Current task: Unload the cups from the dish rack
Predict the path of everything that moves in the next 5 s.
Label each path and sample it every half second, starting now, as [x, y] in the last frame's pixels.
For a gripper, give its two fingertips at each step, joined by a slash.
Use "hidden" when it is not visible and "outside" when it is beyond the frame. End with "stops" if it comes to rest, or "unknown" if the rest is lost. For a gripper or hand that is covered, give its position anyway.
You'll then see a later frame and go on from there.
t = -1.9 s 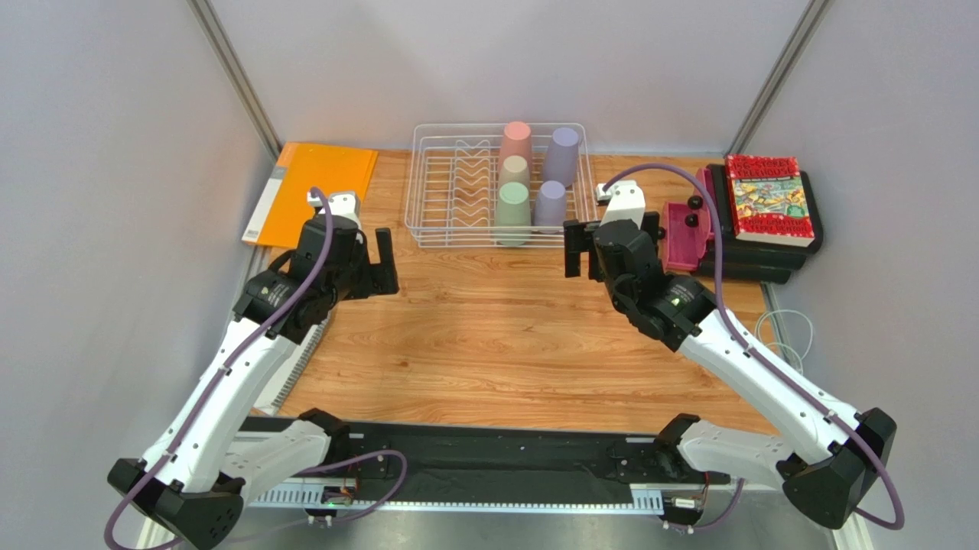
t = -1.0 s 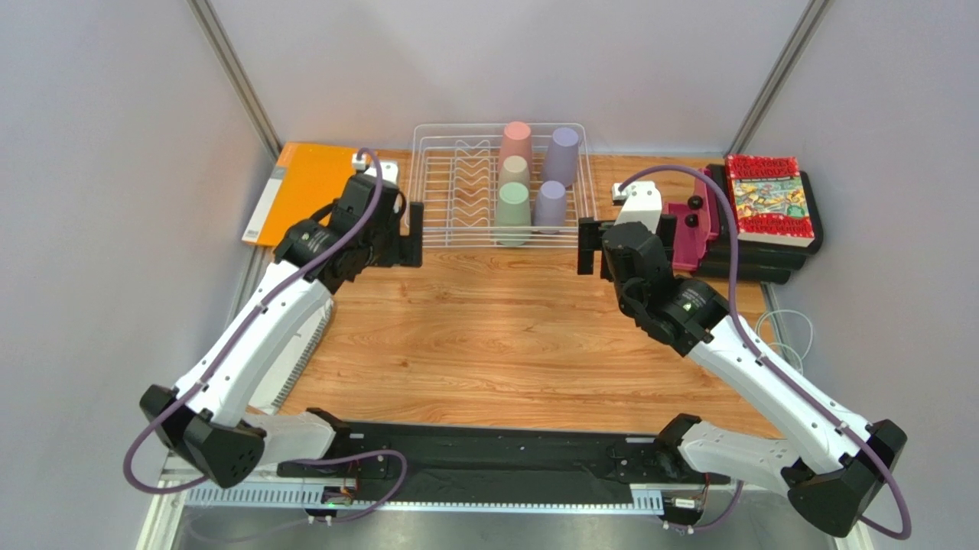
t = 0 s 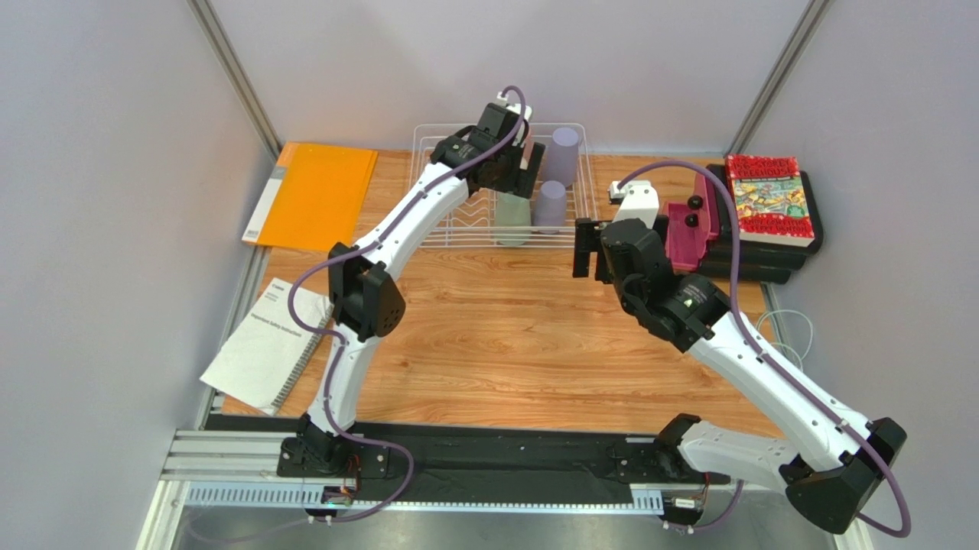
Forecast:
green cup: [512, 214] [512, 214] [512, 214] [512, 214] [508, 204] [495, 171] [480, 216] [472, 266] [482, 282] stops
robot's left gripper: [489, 178]/[528, 189] [497, 192]/[534, 203] [499, 192]/[530, 202] [501, 192]/[529, 201] [498, 192]/[525, 201] [476, 144]/[509, 151] [447, 192]/[480, 197] [428, 252]/[449, 255] [446, 267]/[459, 267] stops
robot's right gripper: [583, 248]/[632, 246] [578, 252]/[627, 249] [577, 255]/[625, 252] [576, 257]/[624, 254] [576, 258]/[624, 255] [580, 250]/[629, 248] [568, 237]/[616, 236] [529, 257]/[553, 258] [518, 263]/[525, 260] [522, 281]/[529, 277] [514, 291]/[522, 290]

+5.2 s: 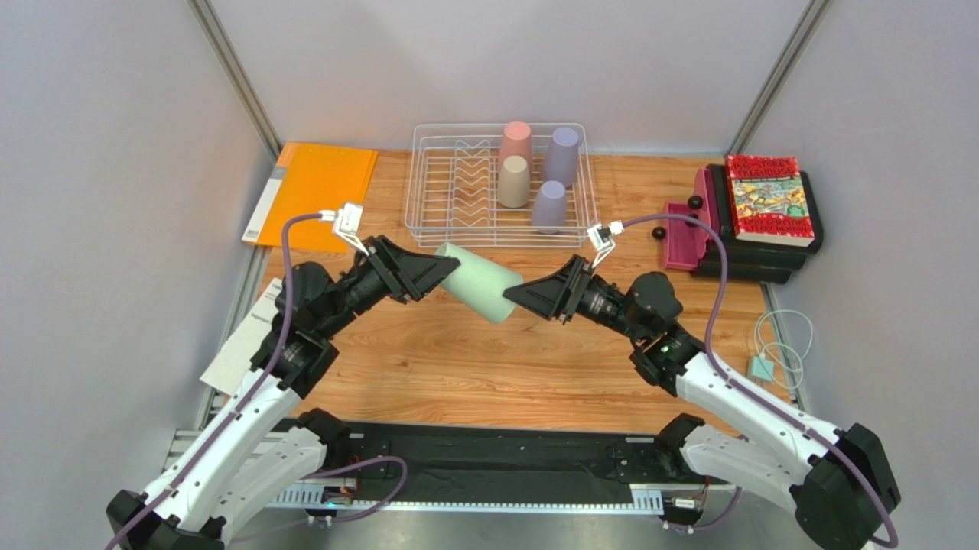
green cup: [479, 283] [479, 277] [520, 243] [603, 241] [647, 276] [647, 282] [646, 281] [646, 281] [646, 281] hidden hidden
robot's left gripper: [444, 259]/[458, 259] [446, 263]/[458, 261] [421, 256]/[443, 253] [382, 290]/[416, 282] [388, 305]/[421, 298] [392, 317]/[425, 309] [395, 318]/[428, 311] [395, 317]/[429, 310] [385, 321]/[421, 314] [376, 305]/[420, 302] [376, 296]/[421, 296]
robot's right gripper: [505, 291]/[512, 290] [489, 274]/[489, 274] [509, 243]/[509, 243] [593, 238]/[594, 238] [639, 274]/[639, 274] [629, 276]/[630, 276] [625, 274]/[628, 275] [621, 262]/[638, 265] [619, 220]/[640, 225] [559, 258]/[603, 255] [516, 292]/[564, 276]

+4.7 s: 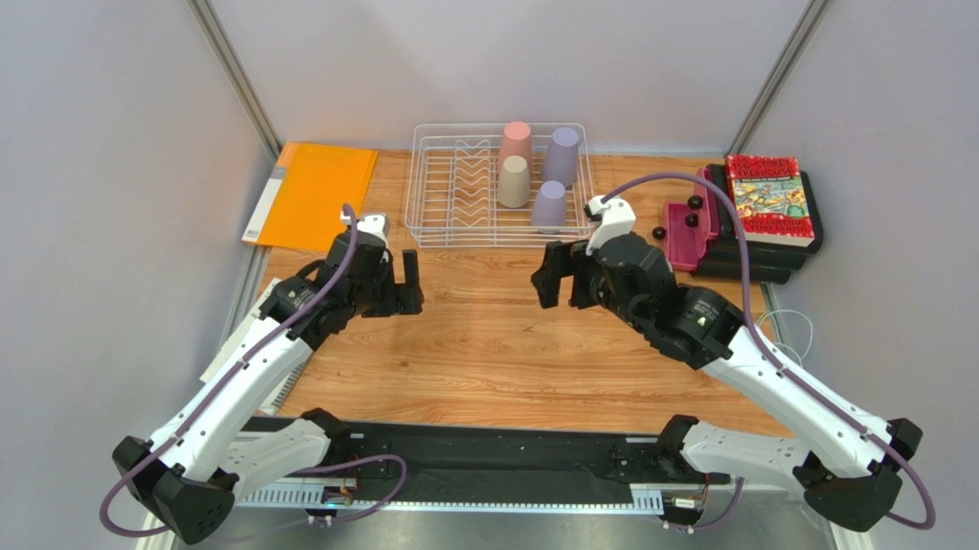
robot's left gripper: [376, 299]/[421, 298] [374, 294]/[419, 295] [376, 291]/[420, 292] [377, 300]/[421, 299] [386, 305]/[429, 305] [388, 310]/[431, 309] [392, 310]/[434, 309] [395, 308]/[437, 307] [396, 310]/[438, 309] [398, 305]/[439, 303] [423, 284]/[457, 275]
robot's right gripper: [534, 277]/[581, 267] [518, 289]/[566, 272] [528, 222]/[579, 215] [528, 174]/[573, 173] [539, 180]/[580, 180] [530, 190]/[570, 190] [541, 188]/[571, 188] [544, 185]/[568, 186] [545, 185]/[569, 186] [546, 155]/[572, 158] [554, 176]/[581, 179]

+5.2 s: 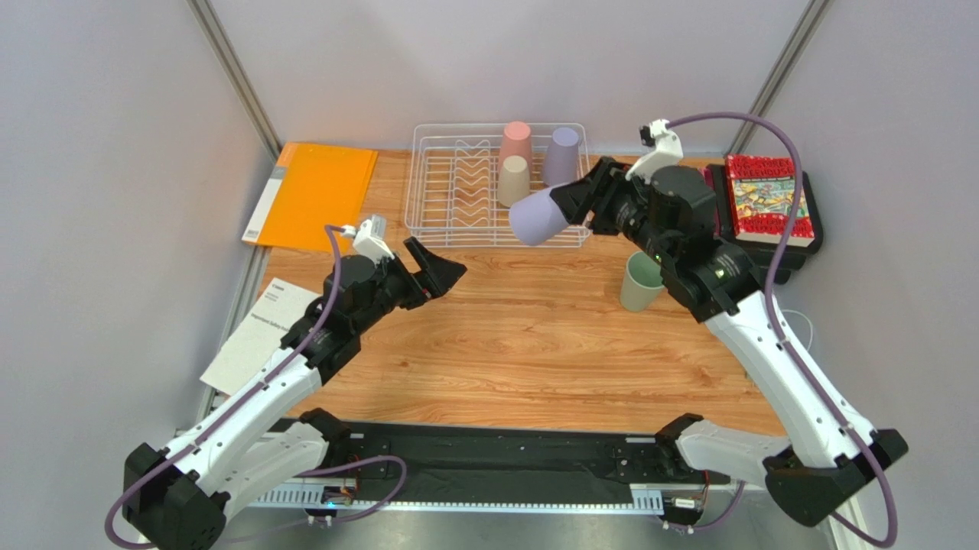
small purple cup: [540, 215] [519, 265] [505, 261] [499, 267] [497, 275] [452, 245] [420, 289] [413, 283] stops
robot's left gripper: [435, 279]/[463, 267] [462, 261]/[468, 251] [485, 264]/[485, 255] [489, 261]/[489, 261] [492, 266]/[492, 266] [459, 239]/[459, 239] [436, 290]/[436, 290] [432, 281]/[432, 281] [428, 279]/[435, 279] [407, 252]/[440, 250] [370, 261]/[407, 257]
robot's right gripper: [557, 192]/[581, 196] [539, 242]/[554, 247] [525, 239]/[538, 244] [519, 249]/[531, 255] [525, 248]/[536, 252] [574, 220]/[597, 223] [590, 236]/[616, 238] [581, 241]/[606, 242] [576, 242]/[602, 243] [574, 235]/[600, 235] [540, 162]/[575, 164]

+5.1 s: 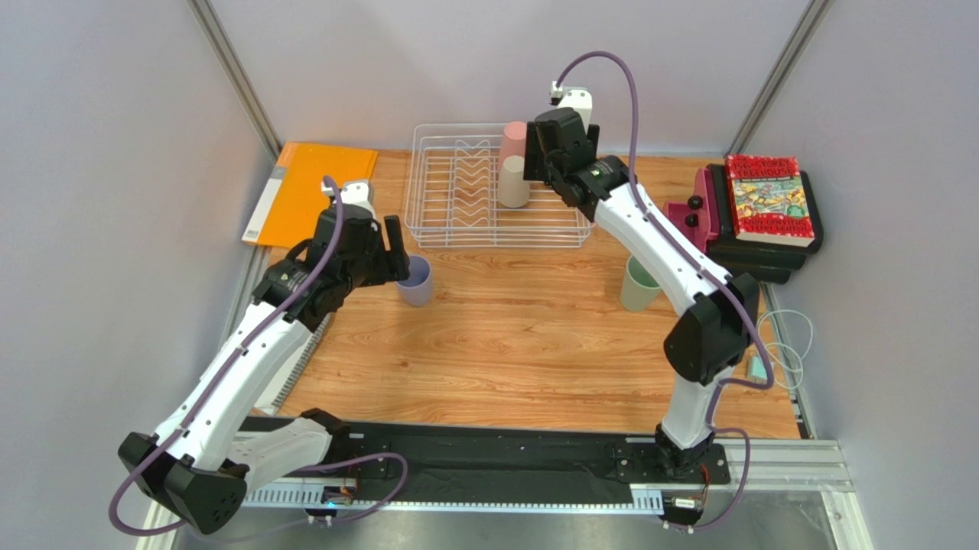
large purple cup: hidden [561, 157] [561, 157] [561, 157] [561, 157] [562, 156] [559, 151] [548, 154] [549, 214] [523, 274] [508, 282]
robot's left gripper: [370, 264]/[407, 259] [373, 286]/[410, 281] [380, 291]/[416, 287] [394, 296]/[430, 295] [402, 298]/[436, 297] [404, 298]/[439, 297] [397, 294]/[432, 293] [409, 287]/[442, 281] [449, 280]/[469, 272] [471, 266]/[478, 262] [475, 276]/[482, 272]
robot's right gripper: [539, 162]/[575, 164] [542, 137]/[575, 139] [552, 139]/[585, 143] [553, 136]/[586, 141] [561, 134]/[586, 137] [560, 134]/[585, 138] [565, 102]/[593, 106] [558, 121]/[587, 127] [572, 190]/[595, 194] [545, 244]/[565, 247] [525, 249]/[545, 251]

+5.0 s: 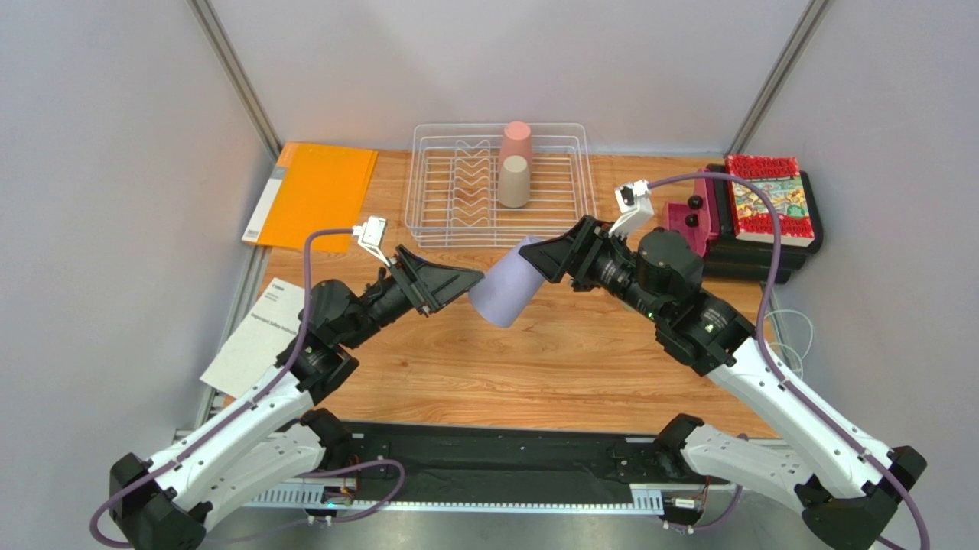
large purple cup: [508, 283] [512, 264] [495, 259] [492, 256] [477, 274] [451, 245] [441, 257] [459, 269] [455, 274] stops
robot's left gripper: [476, 276]/[482, 272] [471, 273]/[479, 271] [493, 275]/[497, 273] [492, 272]/[492, 272] [476, 286]/[476, 286] [465, 253]/[465, 253] [456, 274]/[456, 274] [479, 281]/[479, 281] [464, 288]/[464, 288] [463, 286]/[473, 291] [458, 267]/[483, 278]
robot's right gripper: [525, 249]/[545, 251] [533, 232]/[554, 233] [514, 235]/[534, 236] [519, 229]/[536, 233] [539, 226]/[580, 228] [574, 233]/[625, 235] [579, 242]/[632, 242] [574, 250]/[626, 248] stops

